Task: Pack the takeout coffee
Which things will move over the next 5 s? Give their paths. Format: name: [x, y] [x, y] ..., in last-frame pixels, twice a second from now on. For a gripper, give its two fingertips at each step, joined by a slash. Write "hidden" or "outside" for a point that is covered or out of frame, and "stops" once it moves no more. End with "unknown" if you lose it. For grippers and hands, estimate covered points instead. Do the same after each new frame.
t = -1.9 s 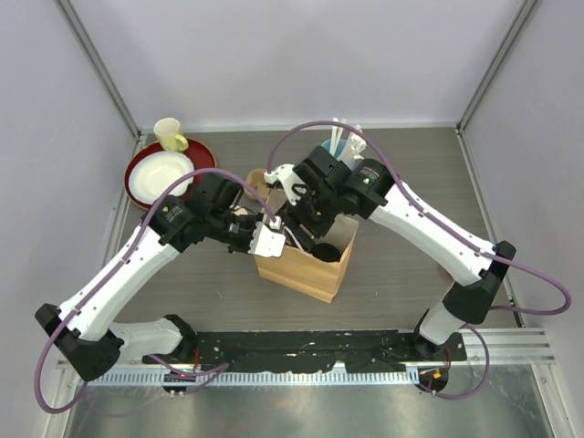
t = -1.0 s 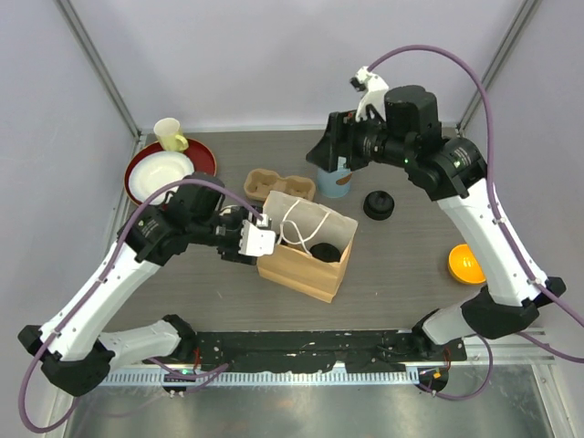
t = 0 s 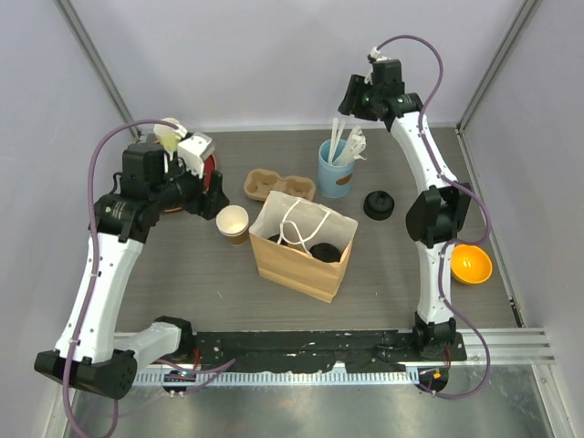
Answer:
white wrapped straw: [336, 152] [336, 152] [336, 152] [336, 152] [336, 152] [338, 142] [351, 97] [294, 148] [276, 168] [280, 165] [279, 193]
robot's left gripper: [207, 187]/[229, 200] [209, 179]/[231, 191] [209, 178]/[231, 190] [209, 178]/[231, 190] [210, 178]/[231, 191] [210, 178]/[231, 191] [206, 171]/[228, 182] [200, 165]/[221, 173] stops
robot's right gripper: [340, 110]/[356, 113] [340, 120]/[352, 120] [339, 124]/[344, 124] [335, 124]/[342, 124] [338, 124]/[338, 124] [342, 108]/[342, 108] [371, 59]/[371, 59] [293, 107]/[293, 107] [288, 134]/[288, 134] [291, 118]/[291, 118] [283, 150]/[284, 149]

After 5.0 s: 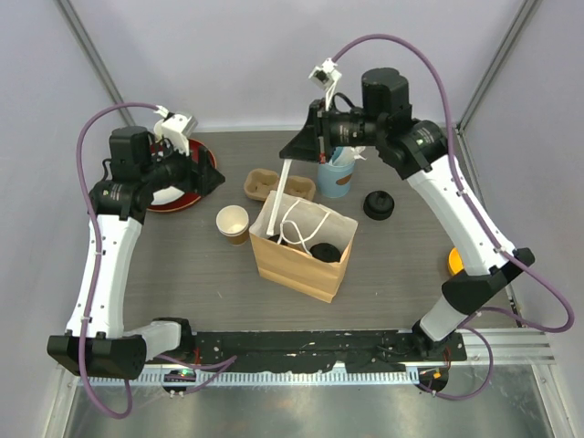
white wrapped straw: [279, 196] [278, 203] [278, 209] stops
white wrapped straw: [329, 151] [329, 151] [329, 151] [329, 151] [329, 151] [330, 151] [330, 148] [331, 144] [362, 86] [282, 147] [277, 195]
robot's left gripper: [203, 168]/[224, 176] [203, 168]/[224, 177] [203, 169]/[224, 178] [202, 173]/[223, 182] [202, 174]/[222, 183] [201, 173]/[222, 183] [201, 173]/[222, 183] [201, 175]/[222, 184] [201, 175]/[221, 184] [199, 177]/[220, 186] [199, 181]/[220, 190]
robot's right gripper: [281, 154]/[281, 154] [262, 155]/[275, 146] [331, 95]/[350, 97] [320, 125]/[337, 125] [322, 115]/[333, 116] [320, 123]/[330, 123] [326, 120]/[326, 120] [330, 109]/[330, 109] [375, 40]/[375, 40] [292, 95]/[292, 95] [273, 149]/[273, 149]

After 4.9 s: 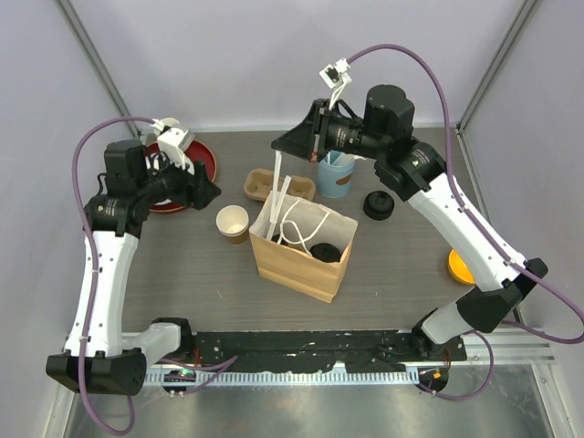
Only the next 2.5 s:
white wrapped straw: [276, 189] [280, 212] [274, 209] stops
robot's left gripper: [199, 180]/[220, 189] [198, 181]/[219, 189] [197, 181]/[218, 190] [176, 192]/[207, 197] [160, 219]/[195, 217] [156, 227]/[189, 218]
robot's right gripper: [273, 145]/[273, 145] [273, 173]/[274, 172] [275, 146]/[296, 138] [386, 135]/[418, 144] [404, 202]/[434, 215] [406, 211]/[434, 223]

